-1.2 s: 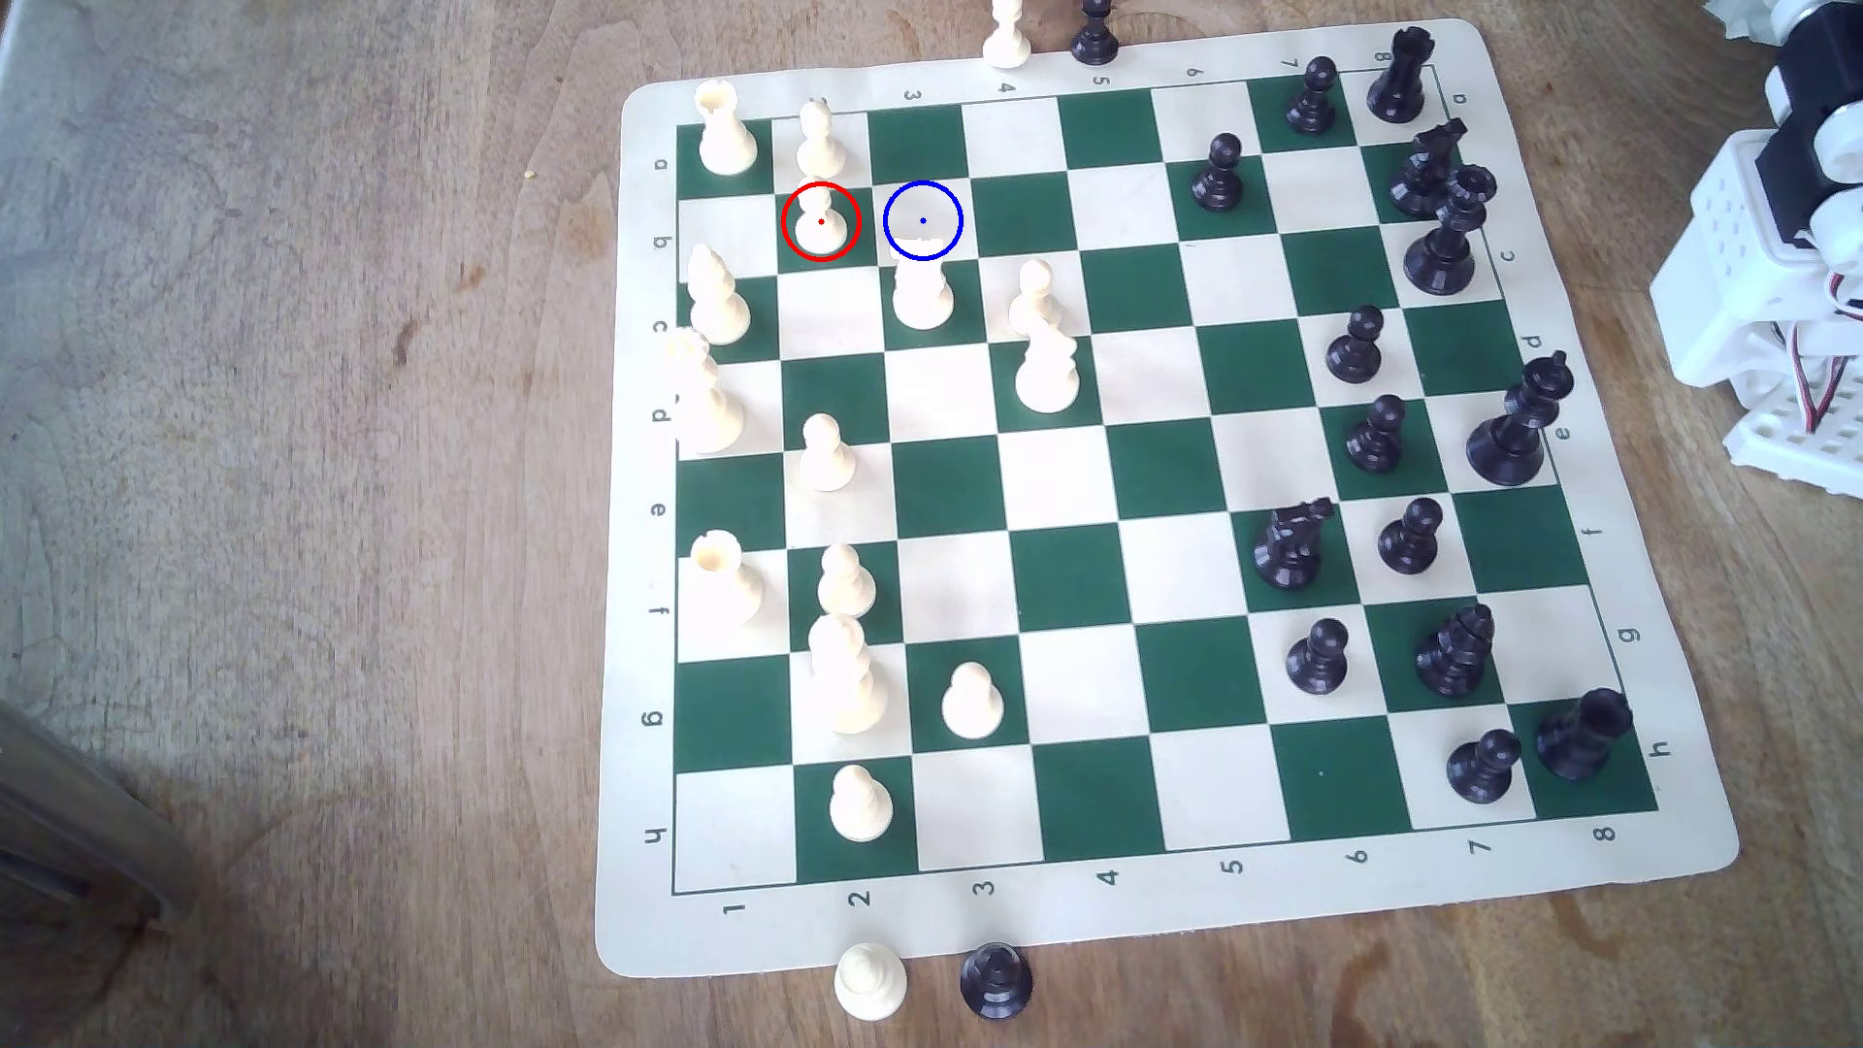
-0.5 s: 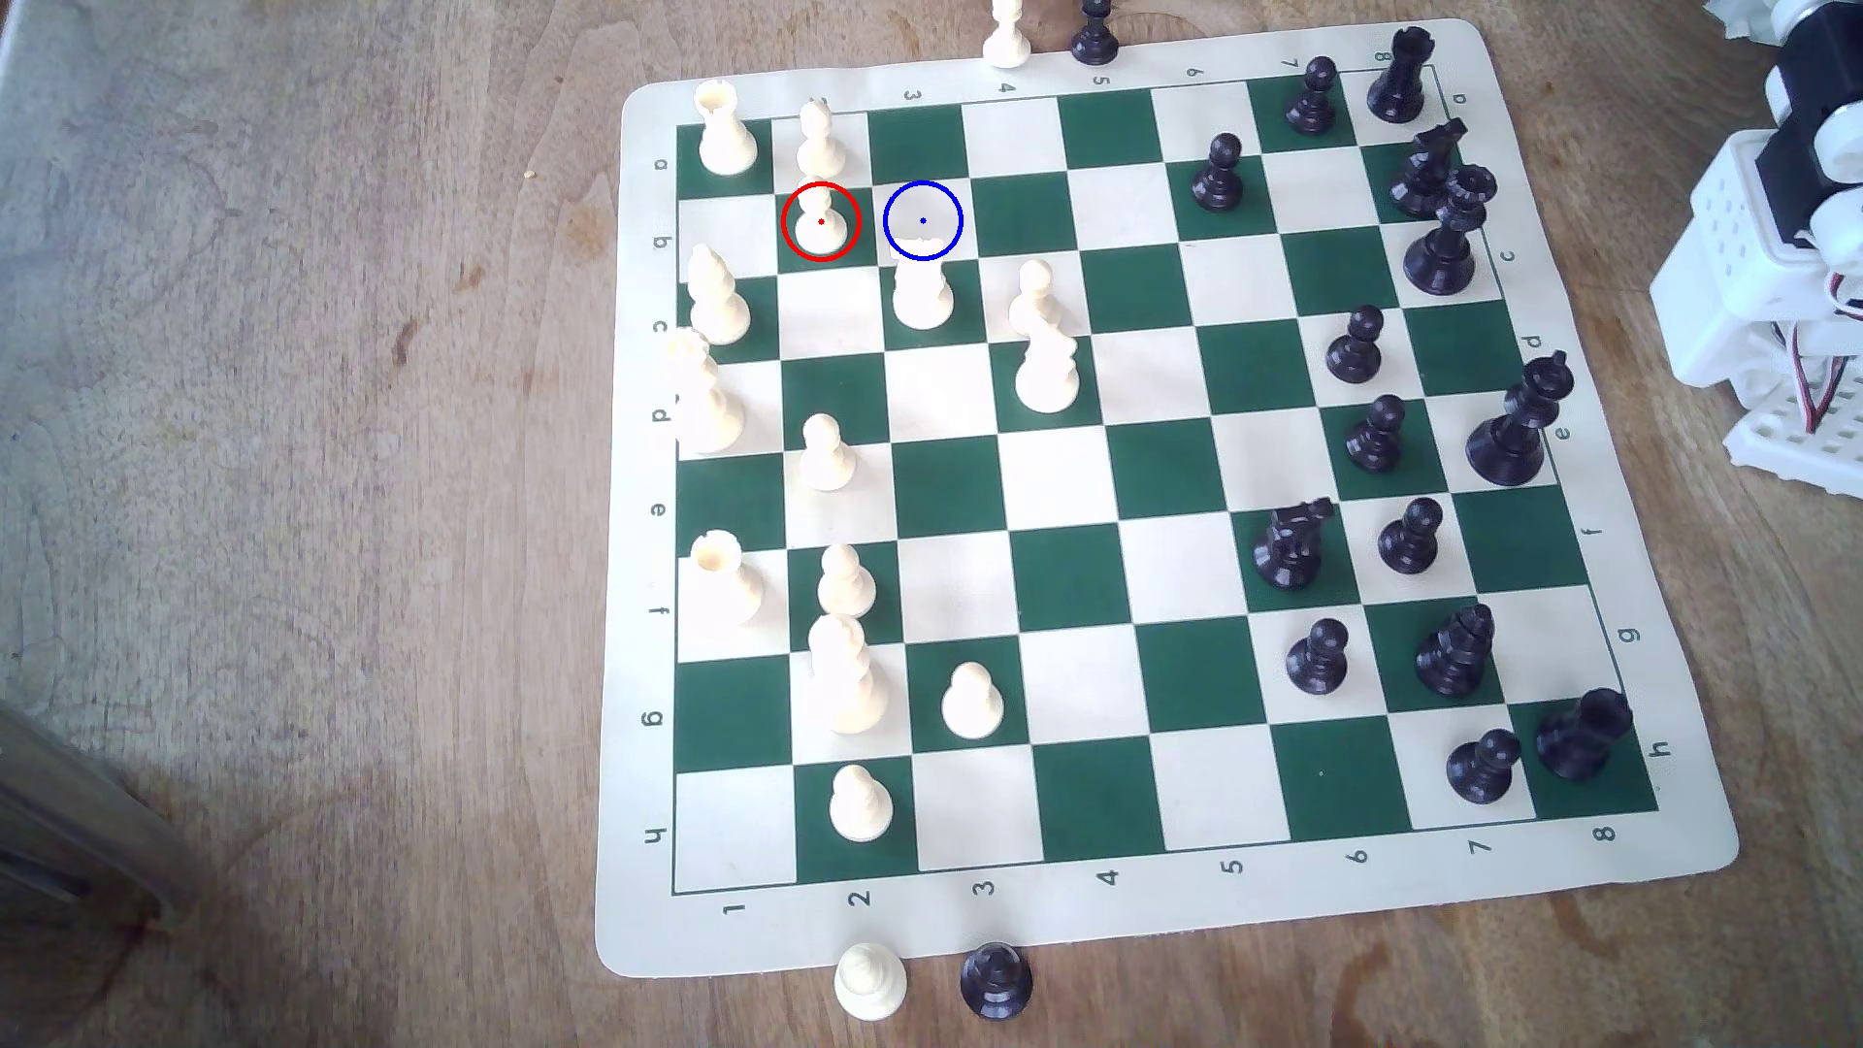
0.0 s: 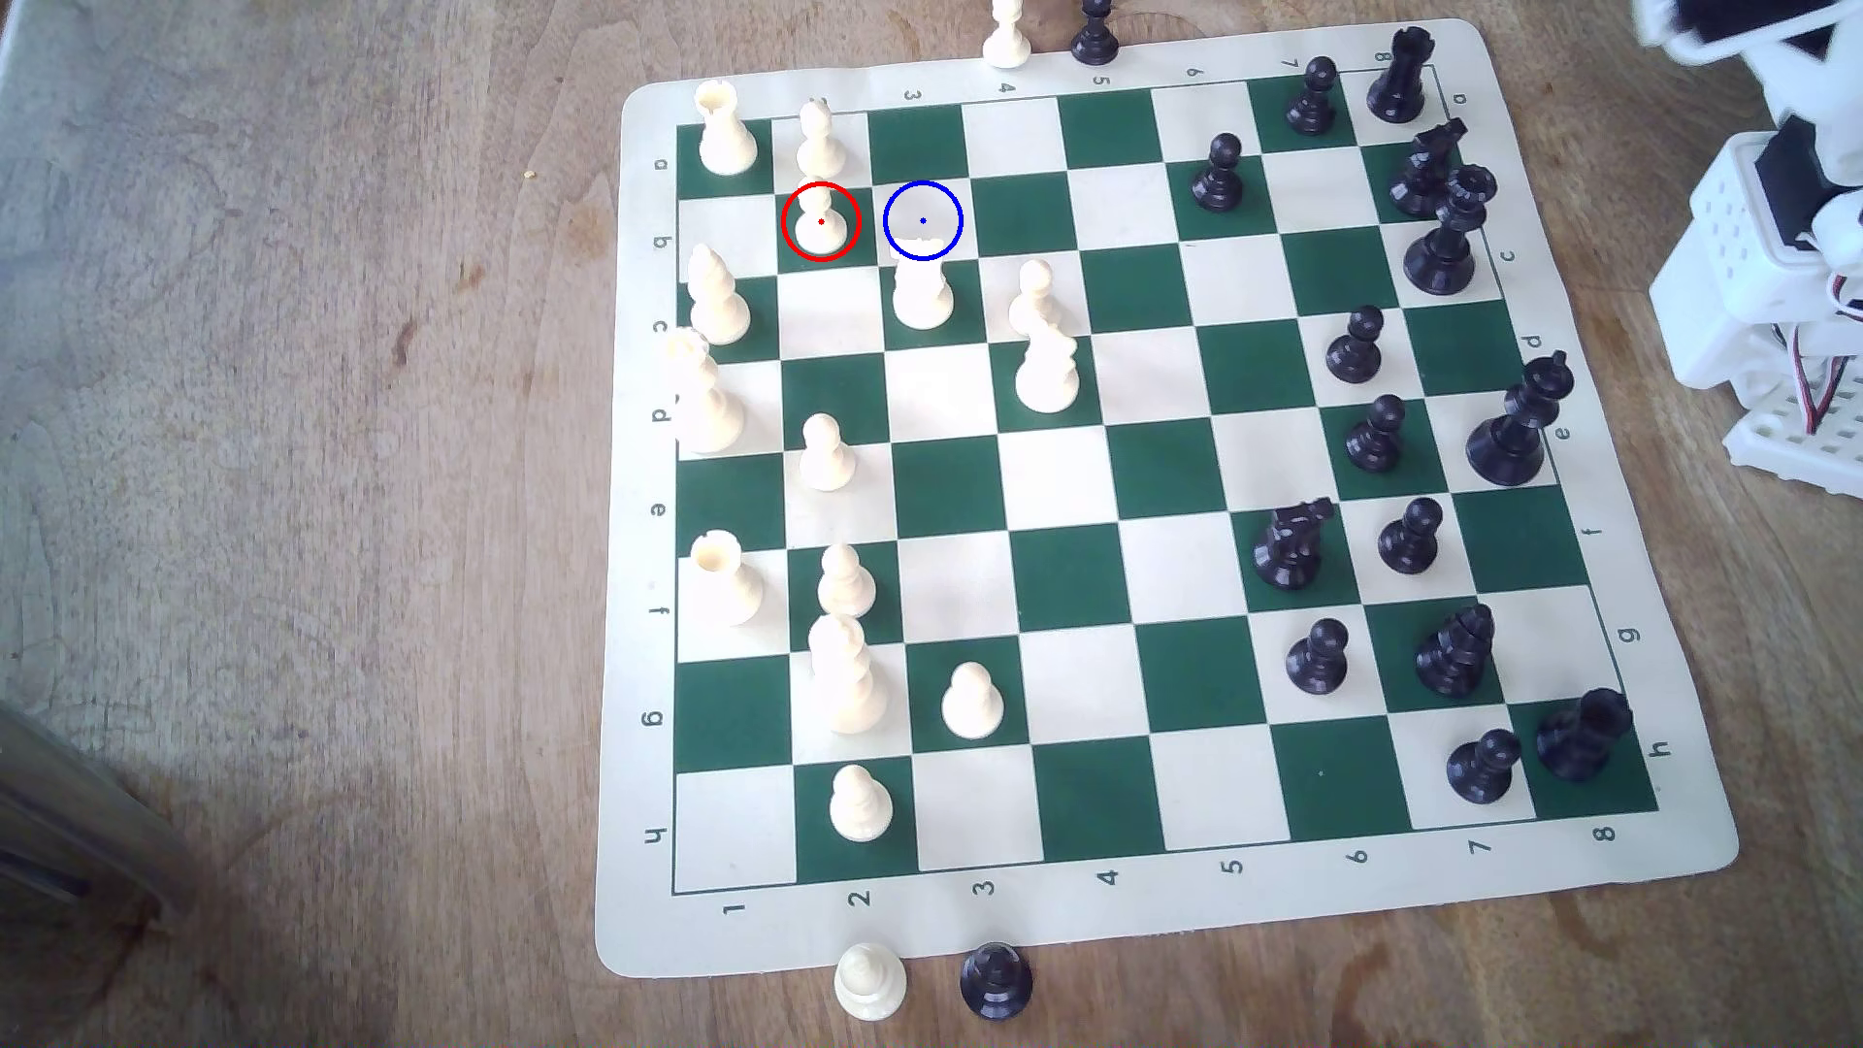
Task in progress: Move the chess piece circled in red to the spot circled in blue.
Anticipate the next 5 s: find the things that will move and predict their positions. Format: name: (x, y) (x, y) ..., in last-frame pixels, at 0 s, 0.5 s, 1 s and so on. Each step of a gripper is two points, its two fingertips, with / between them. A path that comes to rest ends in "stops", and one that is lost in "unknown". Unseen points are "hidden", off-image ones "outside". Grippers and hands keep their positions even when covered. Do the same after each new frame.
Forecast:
white pawn: (821, 221) (821, 221) (821, 221) (821, 221) (821, 221) (821, 221) (822, 218) (826, 209) (830, 201) (845, 172) (891, 173)
gripper: outside (1148, 1)/(1132, 100) (895, 78)/(887, 120) (831, 120)/(817, 175) (812, 158)/(799, 209) (804, 182)/(791, 231) (803, 171)/(790, 215) (805, 169)/(800, 188) (813, 174)/(809, 188) (823, 131)/(818, 145) (892, 174)/(890, 189)

